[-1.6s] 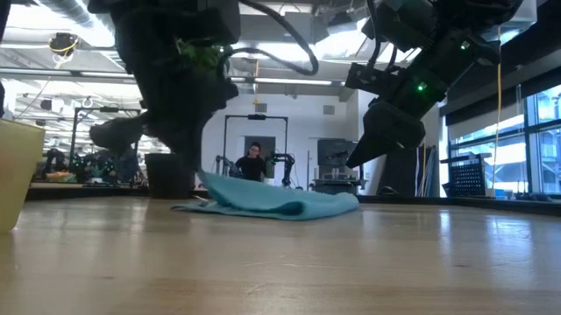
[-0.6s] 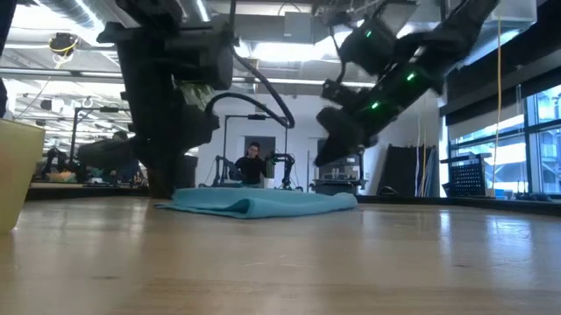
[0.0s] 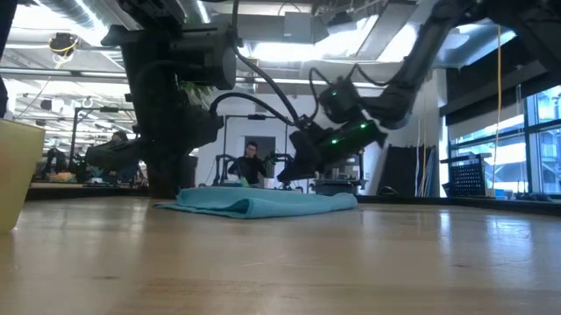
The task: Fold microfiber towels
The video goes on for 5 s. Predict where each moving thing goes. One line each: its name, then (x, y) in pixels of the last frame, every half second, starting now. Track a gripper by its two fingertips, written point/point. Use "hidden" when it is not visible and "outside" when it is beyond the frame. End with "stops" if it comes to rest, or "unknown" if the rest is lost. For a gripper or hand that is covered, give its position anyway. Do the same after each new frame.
teal microfiber towel: (258, 203) (258, 203) (258, 203) (263, 202) (268, 202) (270, 201) stops
robot's left gripper: (175, 192)/(175, 192) (172, 195)/(172, 195) (171, 196)/(171, 196) (170, 196)/(170, 196) (173, 193)/(173, 193) (187, 167)/(177, 175) (187, 160)/(177, 168) (213, 103)/(203, 103) (214, 77)/(203, 74) (215, 67)/(204, 63) (217, 65)/(205, 60)
robot's right gripper: (278, 178)/(279, 178) (280, 192)/(280, 192) (302, 198)/(302, 198) (306, 203)/(306, 203) (321, 206)/(321, 206) (323, 199)/(323, 199) (305, 171)/(305, 170) (276, 191)/(276, 191) (268, 191)/(264, 179) (266, 211)/(262, 195) (254, 220)/(253, 203)

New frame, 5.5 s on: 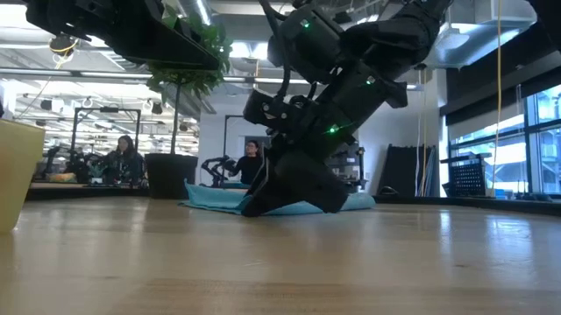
teal microfiber towel: (273, 202) (280, 200) (285, 190) (286, 183) (286, 180) (286, 180) (286, 181) (284, 182) (273, 176) (278, 178) (279, 190)
robot's left gripper: (216, 65)/(205, 60) (205, 92)/(193, 89) (209, 153)/(198, 161) (211, 169)/(195, 185) (210, 185)/(198, 204) (209, 189)/(195, 207) (207, 198)/(198, 210) (207, 203)/(207, 204) (197, 160)/(197, 160) (204, 147)/(204, 147) (242, 157)/(242, 157)
robot's right gripper: (257, 231)/(256, 220) (271, 200)/(271, 199) (273, 164)/(273, 164) (276, 132)/(276, 132) (278, 135)/(278, 135) (277, 133)/(277, 133) (277, 133)/(277, 133) (290, 144)/(290, 144) (350, 152)/(350, 152) (349, 145)/(349, 145) (340, 184)/(340, 184)

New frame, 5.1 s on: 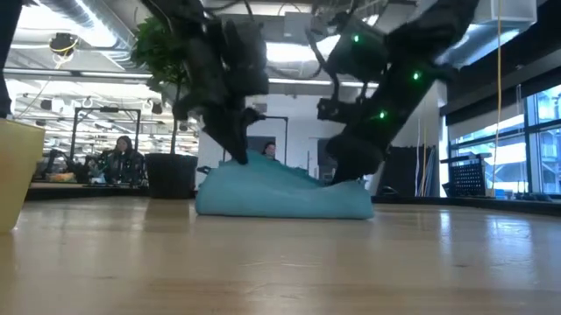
teal microfiber towel: (279, 192) (298, 203) (302, 203) stops
robot's left gripper: (243, 162)/(243, 162) (240, 187)/(237, 188) (249, 154)/(245, 155) (253, 169)/(245, 172) (253, 186)/(248, 189) (257, 190)/(252, 194) (272, 172)/(268, 175) (255, 176)/(249, 179) (247, 185)/(231, 197) (253, 198)/(238, 220) (249, 209)/(237, 229)
robot's right gripper: (336, 190)/(336, 190) (336, 195)/(336, 194) (334, 168)/(343, 163) (351, 179)/(353, 176) (350, 189)/(356, 188) (351, 201)/(356, 198) (345, 180)/(351, 179) (354, 190)/(357, 189) (360, 194)/(361, 192) (359, 193)/(361, 191) (358, 190)/(359, 188)

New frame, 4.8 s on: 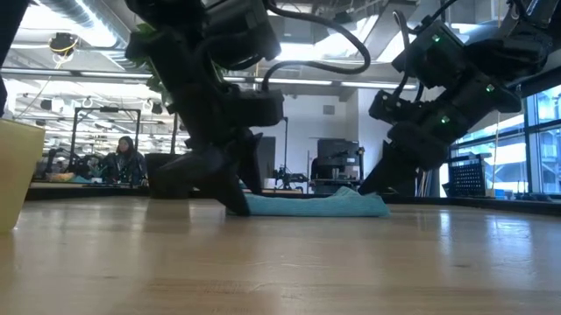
teal microfiber towel: (306, 204) (307, 204) (306, 204) (295, 203) (262, 185) (243, 174) (239, 174) (233, 173) (229, 172) (222, 173) (160, 127)
robot's left gripper: (251, 204)/(237, 226) (245, 218)/(237, 230) (240, 227)/(240, 227) (234, 212)/(234, 212) (212, 150)/(212, 150) (208, 119)/(208, 119) (203, 122)/(203, 122) (203, 122)/(203, 122) (201, 122)/(201, 122) (193, 123)/(193, 123) (152, 76)/(152, 76)
robot's right gripper: (359, 193)/(361, 191) (364, 188)/(360, 184) (378, 190)/(363, 175) (377, 221)/(361, 194) (348, 171)/(341, 144) (299, 132)/(299, 125) (282, 189)/(294, 166) (310, 202)/(314, 184) (307, 213)/(311, 194) (307, 220)/(311, 200) (280, 157)/(280, 156)

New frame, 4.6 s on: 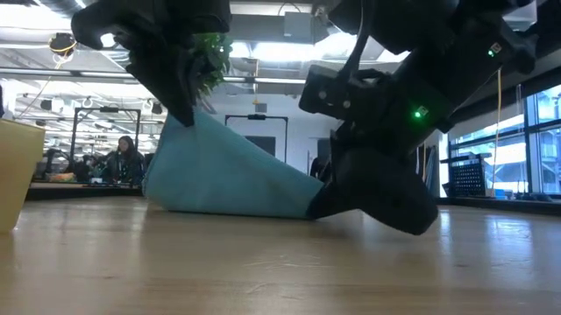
teal microfiber towel: (221, 173) (144, 116) (79, 69) (60, 61) (41, 59) (33, 63) (37, 66) (44, 79) (53, 90) (61, 95) (69, 100)
robot's left gripper: (190, 125)/(190, 125) (133, 54)/(133, 54) outside outside outside outside outside outside outside outside (61, 16)/outside
robot's right gripper: (311, 216)/(312, 202) (257, 127)/(257, 126) (177, 36)/(178, 36) outside outside (97, 3)/(97, 3) (109, 17)/(110, 17) (94, 4)/(95, 5) outside outside outside

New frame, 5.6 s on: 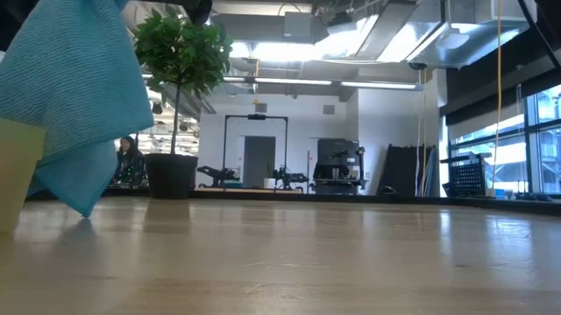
teal microfiber towel: (70, 103) (72, 105) (70, 103) (48, 57) (32, 59) (9, 77) (7, 90) (10, 93) (7, 91) stops
robot's left gripper: (93, 83)/(54, 66) (106, 123)/(64, 116) (80, 130)/(76, 129) (19, 43)/(19, 43) outside outside outside outside outside outside outside

